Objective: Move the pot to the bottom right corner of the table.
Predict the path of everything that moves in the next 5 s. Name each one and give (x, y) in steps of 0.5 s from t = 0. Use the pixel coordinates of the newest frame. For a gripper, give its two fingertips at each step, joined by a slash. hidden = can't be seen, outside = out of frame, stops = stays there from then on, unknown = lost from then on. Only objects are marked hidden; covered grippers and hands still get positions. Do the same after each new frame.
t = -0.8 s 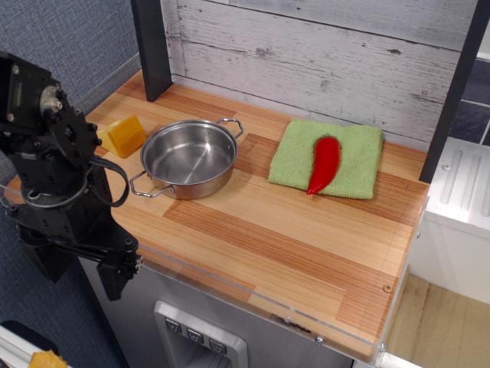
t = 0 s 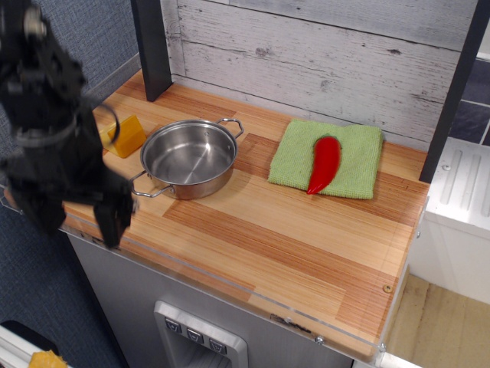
steel pot with two handles: (189, 159) (189, 159) (189, 159) (189, 159) (189, 159) (194, 161) (188, 154) (201, 158) (258, 189) (310, 236) (317, 252)
black robot gripper: (48, 233)/(112, 246) (79, 180)/(137, 189) (108, 150)/(161, 154) (126, 161)/(172, 164) (137, 174)/(165, 176) (144, 175)/(159, 176) (136, 173)/(151, 172) (148, 180)/(162, 179) (202, 205)/(216, 206) (250, 240)/(264, 244) (257, 252)/(273, 257)

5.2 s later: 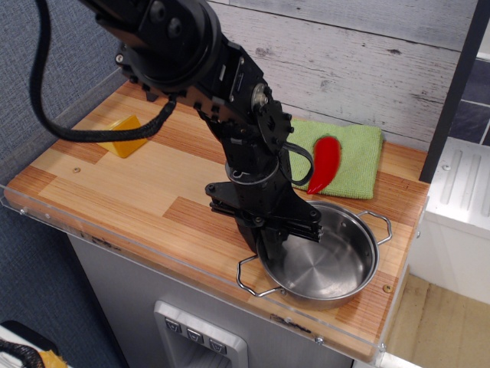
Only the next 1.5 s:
black robot gripper: (257, 255)/(274, 260) (231, 240)/(278, 251) (190, 198)/(246, 208) (154, 159)/(213, 166)

